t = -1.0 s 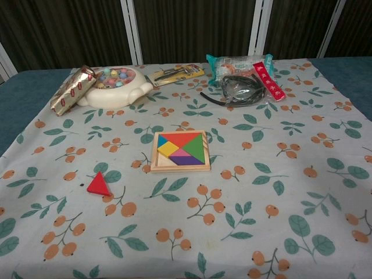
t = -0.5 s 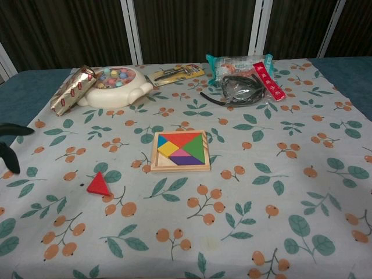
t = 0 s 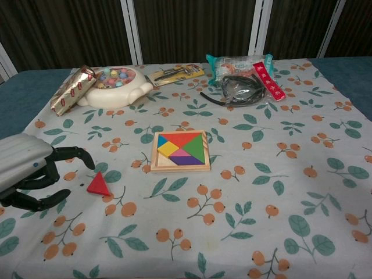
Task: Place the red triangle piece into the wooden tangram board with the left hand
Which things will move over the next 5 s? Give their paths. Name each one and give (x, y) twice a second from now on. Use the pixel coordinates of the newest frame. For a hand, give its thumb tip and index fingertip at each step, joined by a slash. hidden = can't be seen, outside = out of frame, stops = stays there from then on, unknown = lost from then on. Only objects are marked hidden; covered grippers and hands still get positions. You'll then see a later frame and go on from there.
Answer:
red triangle piece: (99, 185) (99, 185) (99, 185) (99, 185) (99, 185) (110, 163) (132, 153) (151, 153) (159, 155) (161, 156) (164, 158)
left robot hand: (70, 191)/(94, 169) (87, 192)/(110, 166) (90, 199)/(109, 178) (92, 194)/(106, 181) (94, 194)/(105, 180) (106, 171)/(116, 157) (129, 161)/(137, 147) (149, 161)/(155, 146) (157, 163)/(162, 149) (161, 164)/(164, 150) (164, 165)/(169, 150)

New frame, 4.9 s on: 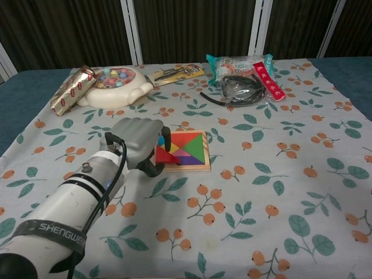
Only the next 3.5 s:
left robot hand: (163, 165)/(168, 151) (166, 166)/(172, 148) (169, 167)/(176, 148) (169, 177)/(175, 165) (167, 179)/(173, 167) (165, 178)/(170, 166) (140, 166)/(153, 141) (123, 158)/(142, 123)

